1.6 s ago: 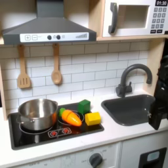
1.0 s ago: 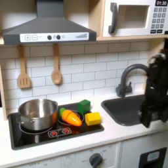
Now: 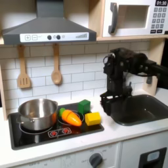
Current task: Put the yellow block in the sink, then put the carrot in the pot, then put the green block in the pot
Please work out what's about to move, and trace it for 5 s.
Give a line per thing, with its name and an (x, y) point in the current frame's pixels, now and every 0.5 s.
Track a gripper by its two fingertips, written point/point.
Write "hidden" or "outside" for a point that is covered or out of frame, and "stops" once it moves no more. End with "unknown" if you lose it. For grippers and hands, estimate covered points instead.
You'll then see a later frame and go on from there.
gripper: (110, 113)/(123, 109) (97, 117)/(110, 113) (92, 120)/(104, 117) (91, 123)/(104, 120) (91, 123)/(103, 120) (90, 122)/(102, 120) (87, 122)/(100, 119) (87, 120)/(101, 117) (88, 119)/(102, 117) stops

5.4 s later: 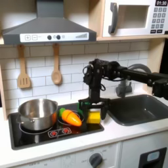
yellow block: (93, 117) (93, 117) (93, 117) (93, 117) (93, 117) (93, 117) (93, 117) (93, 117) (99, 117) (110, 115) (116, 112)
gripper: (87, 118)/(101, 117) (86, 118)/(100, 118) (86, 120)/(100, 119) (87, 123)/(101, 121) (87, 123)/(100, 122) (86, 122)/(100, 120) (87, 121)/(101, 119) (87, 120)/(98, 119) (90, 120)/(101, 119) (105, 118)/(116, 117) (110, 115)/(121, 114)

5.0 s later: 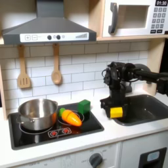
yellow block: (116, 112) (117, 111) (119, 109) (124, 117) (125, 120) stops
gripper: (110, 115)/(121, 114) (111, 114)/(121, 112) (114, 113)/(125, 113) (119, 119)/(129, 119) (119, 122)/(130, 122) (119, 122)/(131, 121) (118, 112)/(131, 111) (121, 103)/(134, 103) stops

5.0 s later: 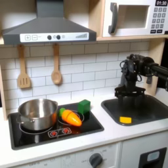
gripper: (121, 103)/(134, 103) (121, 103)/(134, 103) (121, 102)/(135, 102) (122, 93)/(136, 94) (120, 83)/(134, 85) (110, 77)/(124, 77) (101, 75)/(115, 75) (100, 74)/(113, 74) (89, 67)/(101, 66) (76, 57)/(88, 55) (73, 47)/(85, 46)

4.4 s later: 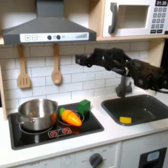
gripper: (78, 60)/(90, 58) (74, 50)/(86, 48) (73, 43)/(78, 43) (69, 42)/(69, 42) (63, 39)/(63, 39) (59, 38)/(59, 38) (57, 36)/(57, 36) (57, 36)/(57, 36) (61, 37)/(61, 37) (70, 40)/(75, 40) (68, 61)/(79, 60)

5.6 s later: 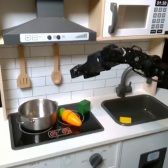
gripper: (73, 74)/(84, 74) (72, 74)/(84, 73) (67, 76)/(78, 69) (69, 82)/(80, 76) (69, 88)/(80, 83) (65, 93)/(76, 88) (65, 102)/(75, 96) (66, 107)/(76, 101) (66, 106)/(76, 100) (64, 106)/(75, 101) (64, 112)/(74, 107)

